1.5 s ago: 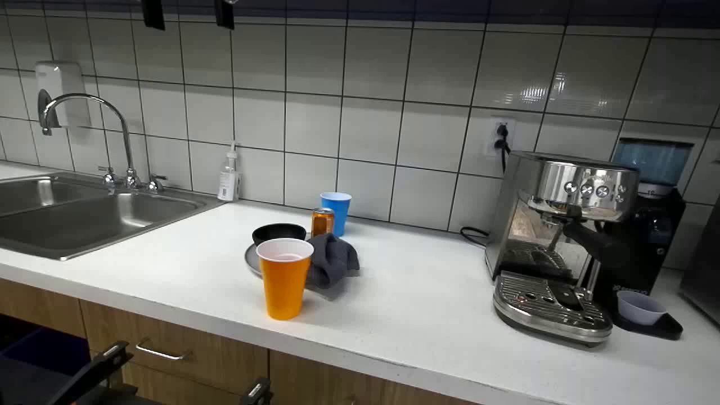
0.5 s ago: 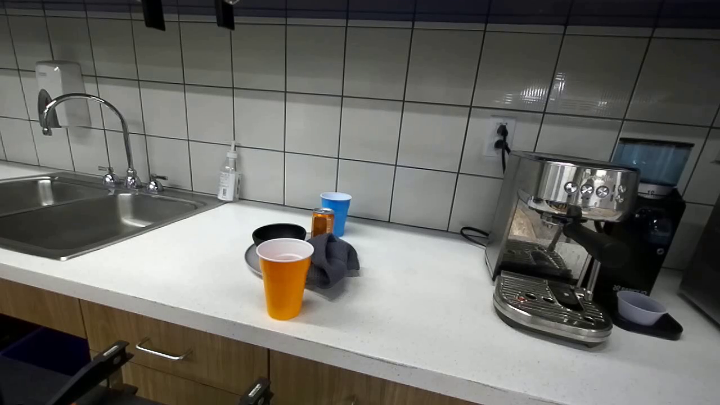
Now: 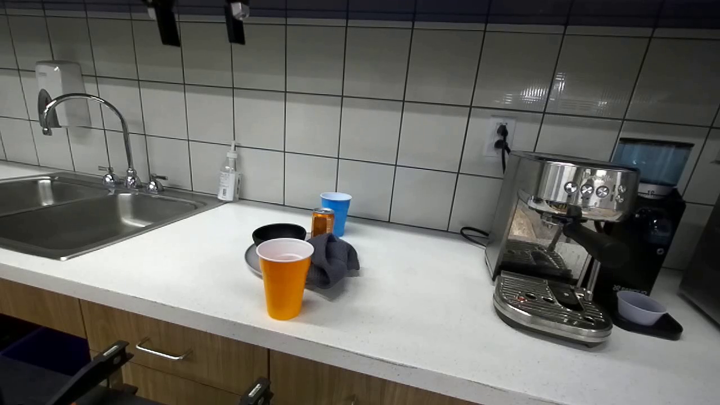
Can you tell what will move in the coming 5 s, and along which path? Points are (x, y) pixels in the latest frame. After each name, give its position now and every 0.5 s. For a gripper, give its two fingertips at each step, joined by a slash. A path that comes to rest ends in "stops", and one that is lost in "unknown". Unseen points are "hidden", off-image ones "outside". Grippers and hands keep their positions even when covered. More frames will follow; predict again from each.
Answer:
gripper: (240, 45)/(177, 47) (259, 100)/(208, 103) (263, 130)/(218, 130) (262, 159)/(219, 157) (262, 182)/(220, 178) (266, 196)/(227, 192) (270, 204)/(235, 200) (272, 216)/(241, 212) (274, 227)/(244, 223) (272, 230)/(245, 224) (273, 233)/(249, 227)

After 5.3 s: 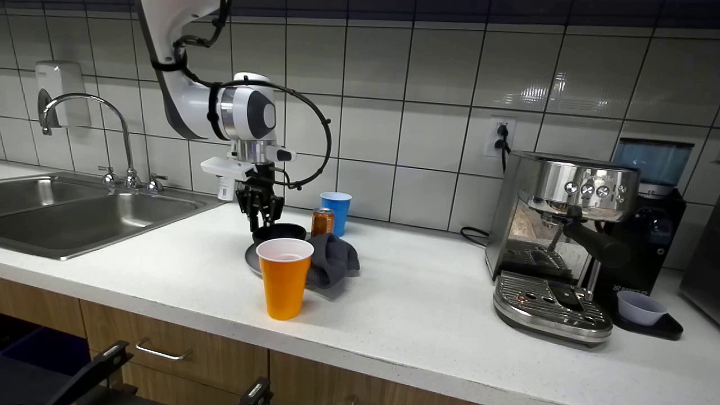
black footed bowl: (279, 241) (280, 239) (280, 237) (269, 228) (253, 219) (228, 213) (196, 218) (172, 224) (169, 233) (169, 240) (169, 245)
gripper: (268, 235)/(254, 231) (265, 232)/(263, 231) (264, 231)/(262, 230) (254, 224)/(252, 223) (238, 209)/(236, 209) (211, 206)/(208, 206) (171, 212)/(168, 211) (151, 218)/(147, 218) (148, 227)/(145, 227) (148, 232)/(144, 232) (148, 237)/(145, 237)

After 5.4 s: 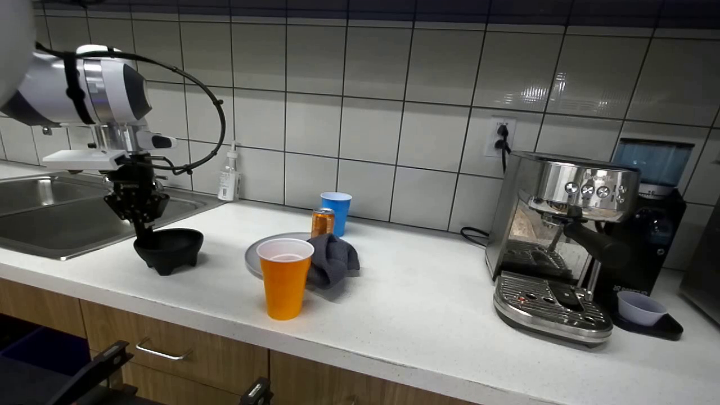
gripper: (148, 238)/(144, 238) (157, 232)/(133, 232) (171, 214)/(135, 213) (191, 200)/(157, 198) (216, 192)/(183, 190) (251, 193)/(220, 190) (281, 196)/(249, 193) (297, 201)/(265, 198) (300, 203)/(268, 200) (299, 204)/(268, 201) (300, 209)/(269, 205)

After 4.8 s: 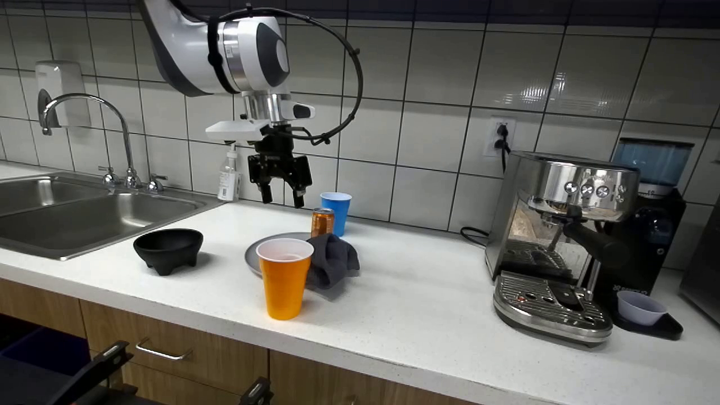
orange soda can: (322, 227) (322, 227) (322, 227) (322, 227) (322, 227) (322, 227) (322, 227) (321, 227) (321, 227) (325, 224) (336, 219)
gripper: (299, 207)/(268, 203) (304, 211)/(274, 207) (314, 214)/(285, 210) (319, 218)/(292, 213) (323, 222)/(298, 216) (328, 223)/(304, 217) (333, 224)/(310, 218) (330, 226)/(315, 222) (330, 226)/(315, 222) (334, 225)/(319, 220) (344, 218)/(329, 212)

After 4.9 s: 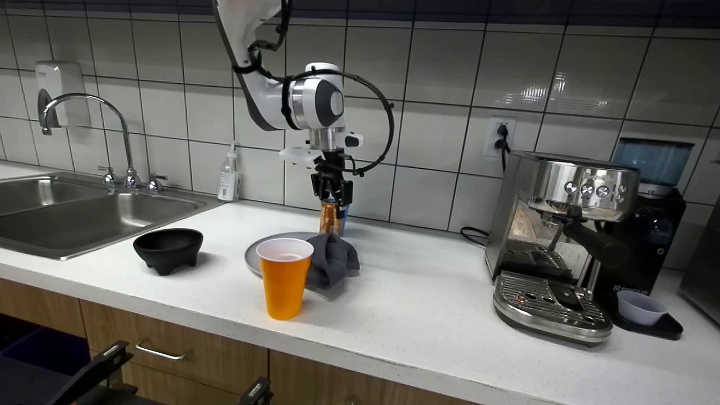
orange soda can: (332, 219) (347, 219) (371, 224) (386, 231) (386, 241) stops
gripper: (340, 219)/(326, 214) (357, 217)/(343, 212) (383, 222)/(368, 217) (397, 230)/(382, 224) (397, 239)/(381, 233) (402, 232)/(380, 224) (401, 224)/(379, 216) (388, 221)/(364, 212) (367, 227)/(342, 218) (355, 235)/(329, 226) (353, 242)/(325, 233)

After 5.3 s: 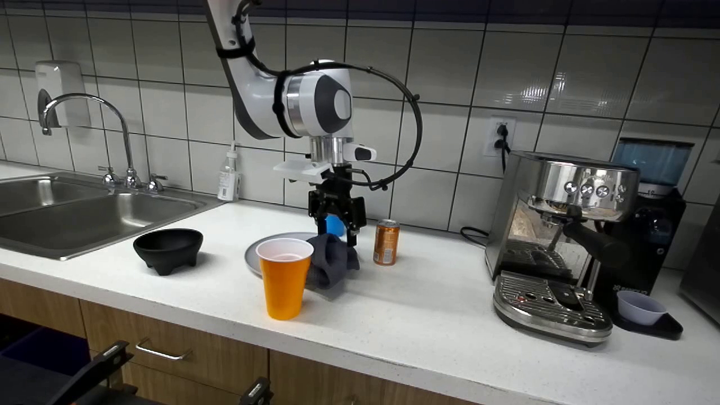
dark grey cloth: (327, 262) (327, 263) (327, 263) (327, 263) (328, 264) (328, 264) (328, 261) (330, 253) (340, 247) (362, 250) (383, 252)
gripper: (352, 246)/(323, 238) (350, 252)/(320, 244) (350, 252)/(320, 245) (343, 253)/(313, 245) (340, 256)/(312, 246) (338, 258)/(319, 251) (328, 256)/(326, 255) (330, 247)/(328, 247) (339, 230)/(337, 229) (357, 229)/(355, 228) (383, 234)/(381, 233)

